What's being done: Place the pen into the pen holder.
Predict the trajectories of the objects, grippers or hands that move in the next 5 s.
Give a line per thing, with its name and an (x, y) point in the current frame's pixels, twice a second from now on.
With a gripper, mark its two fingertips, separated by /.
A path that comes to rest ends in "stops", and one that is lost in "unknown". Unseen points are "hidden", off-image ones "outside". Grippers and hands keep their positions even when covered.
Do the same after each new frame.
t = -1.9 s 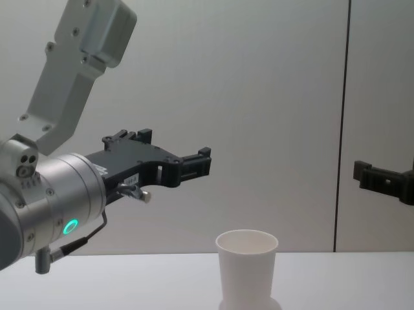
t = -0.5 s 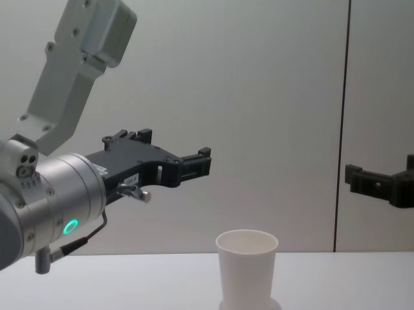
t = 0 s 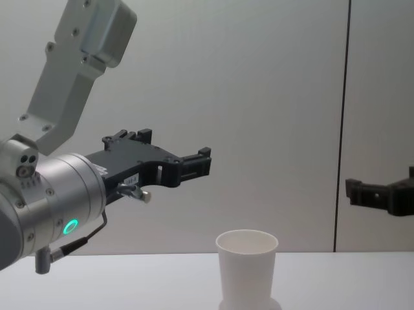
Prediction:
right gripper: (350, 191)/(413, 178) (360, 212)/(413, 203) (357, 238)/(413, 231) (348, 255)/(413, 254) (346, 264)/(413, 264) (352, 274)/(413, 275) (355, 284)/(413, 285) (356, 292)/(413, 293) (355, 298)/(413, 301) (356, 304)/(413, 306) (358, 309)/(413, 309)

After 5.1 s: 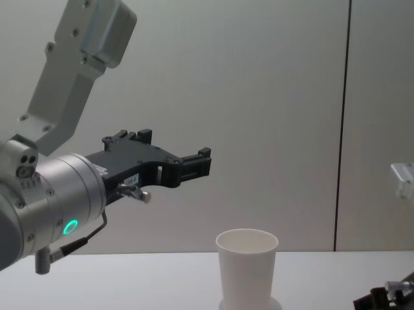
black marker with red ends: hidden hidden hidden hidden (389, 289) (377, 265) (352, 222) (321, 184) (293, 164) (270, 162) (261, 171)
right gripper: (358, 309)/(413, 309) (371, 309)/(399, 309) (376, 309)/(392, 309) (376, 298)/(386, 298) (369, 268)/(379, 267) (354, 229)/(365, 229) (331, 186)/(342, 185) (304, 148)/(315, 146) (278, 131)/(290, 128) (257, 129)/(269, 126) (248, 138)/(260, 136)

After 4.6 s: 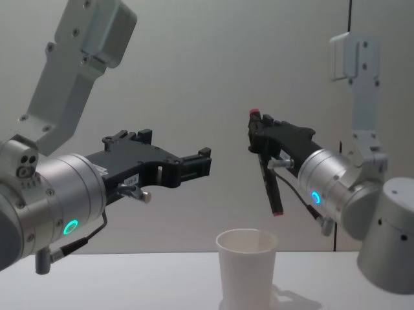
black marker with red ends: (266, 162) (260, 173) (253, 185) (250, 194) (248, 201) (244, 243) (242, 255) stops
right gripper: (253, 129)/(265, 127) (246, 141)/(259, 138) (240, 152)/(252, 150) (236, 161)/(248, 158) (234, 168)/(246, 165) (225, 171)/(254, 167) (222, 171)/(265, 166) (232, 169)/(281, 164) (260, 164)/(310, 160) (294, 164)/(344, 157) (319, 165)/(370, 154)

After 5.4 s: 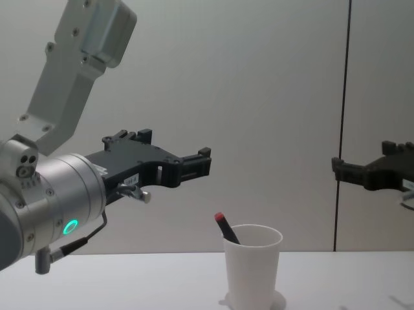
left gripper: (146, 141)/(205, 161) (146, 141)/(205, 161) (146, 141)/(205, 161) (146, 141)/(205, 161) (138, 151)/(199, 169) (125, 195)/(187, 207) (111, 241)/(175, 249) (98, 283)/(164, 290) (80, 308)/(146, 309) (69, 309)/(135, 309) (63, 309)/(129, 309)
right gripper: (336, 168)/(387, 153) (360, 175)/(406, 156) (380, 180)/(413, 159) (386, 181)/(413, 160) stops

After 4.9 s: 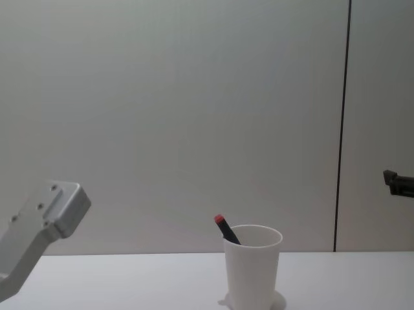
black and clear click pen: hidden hidden hidden hidden hidden hidden hidden hidden (113, 293) (146, 240) (187, 200)
left gripper: (63, 309)/(129, 309) (62, 309)/(127, 309) (61, 309)/(127, 309) (63, 309)/(128, 309) (68, 309)/(127, 309) (86, 309)/(116, 309) (96, 309)/(108, 309) (94, 309)/(105, 309) (92, 309)/(103, 309) (124, 256)/(135, 260) (161, 218)/(171, 224)

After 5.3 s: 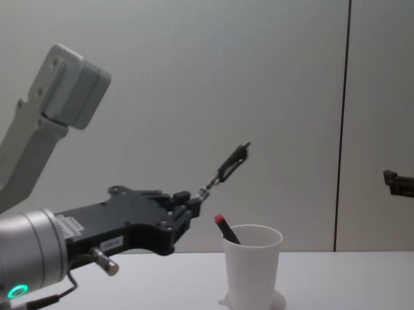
black and clear click pen: (214, 181) (255, 176) (280, 172) (291, 160) (308, 158) (324, 157) (335, 161) (340, 164) stops
left gripper: (185, 201)/(195, 207) (225, 195)/(235, 202) (250, 188)/(260, 195) (262, 175)/(272, 182) (277, 175)/(287, 182) (292, 174)/(302, 183) (300, 179)/(311, 188) (304, 182)/(314, 191) stops
right gripper: (389, 181)/(413, 161) (389, 181)/(413, 161) (389, 181)/(413, 161) (389, 181)/(413, 161) (389, 181)/(413, 161) (389, 181)/(413, 161) (389, 181)/(413, 160) (391, 178)/(413, 158) (401, 181)/(413, 162) (413, 185)/(413, 167) outside

